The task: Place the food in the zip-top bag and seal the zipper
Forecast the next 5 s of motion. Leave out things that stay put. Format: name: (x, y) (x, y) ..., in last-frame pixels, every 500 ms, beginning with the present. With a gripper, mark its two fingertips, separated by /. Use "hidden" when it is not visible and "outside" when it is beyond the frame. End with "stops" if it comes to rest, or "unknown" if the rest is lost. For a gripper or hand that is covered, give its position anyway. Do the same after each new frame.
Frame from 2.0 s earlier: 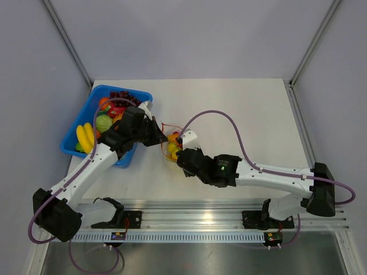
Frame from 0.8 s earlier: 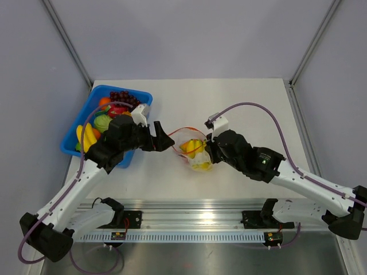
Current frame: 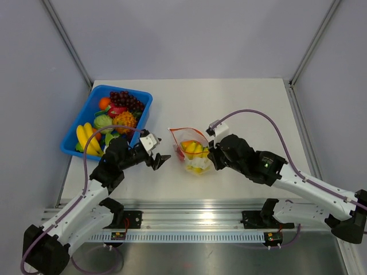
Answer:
clear zip-top bag with red zipper and fruit: (192, 151) (198, 154) (198, 154) (196, 153) (190, 153) (185, 158) (185, 162) stops
robot's left gripper: (162, 140)/(171, 155) (168, 132)/(173, 147) (176, 129)/(179, 142) (182, 136)/(182, 139) (176, 141)/(176, 142) (172, 151)/(172, 152) (168, 149)/(170, 160) (169, 157)/(169, 158) (167, 155)/(167, 155) (165, 152)/(166, 154) (165, 149)/(166, 156)
robot's right gripper: (209, 155)/(209, 155) (213, 157)/(213, 157) (213, 158)/(213, 158) (213, 158)/(213, 158) (207, 149)/(211, 145) (181, 154)/(182, 150) (172, 151)/(173, 147) (172, 156)/(174, 149) (170, 159)/(171, 152) (167, 153)/(167, 153) (171, 152)/(171, 152)

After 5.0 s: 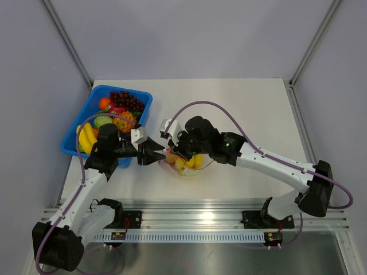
robot's right gripper: (171, 152)/(171, 152) (171, 152)/(171, 152) (171, 150)/(171, 150) (172, 154)/(173, 150) (168, 149)/(169, 144) (166, 154)/(166, 148) (165, 153)/(165, 149) (163, 148)/(163, 148) stops

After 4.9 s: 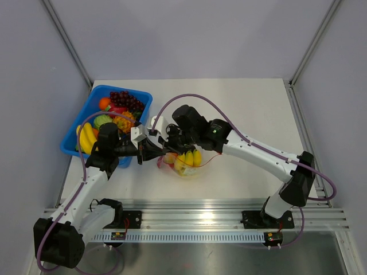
clear zip-top bag with red zipper and fruit: (183, 162) (183, 160) (189, 165) (191, 158) (200, 168) (197, 168) (196, 168) (196, 168) (200, 153) (231, 116) (234, 126)
robot's left gripper: (166, 153)/(166, 153) (166, 149)/(166, 149) (162, 143)/(162, 143) (160, 138)/(160, 138) (158, 132)/(158, 132) (157, 132)/(159, 135) (157, 143)/(166, 156) (171, 154)/(177, 166) (182, 144)/(182, 144) (205, 99)/(216, 112) (181, 105)/(196, 118)
robot's right gripper: (164, 149)/(164, 149) (170, 149)/(170, 149) (190, 151)/(190, 151) (219, 156)/(219, 156) (230, 159)/(230, 159) (224, 159)/(224, 159) (223, 159)/(223, 159) (222, 160)/(222, 160) (226, 140)/(226, 140) (248, 104)/(255, 102) (242, 129)/(265, 126)

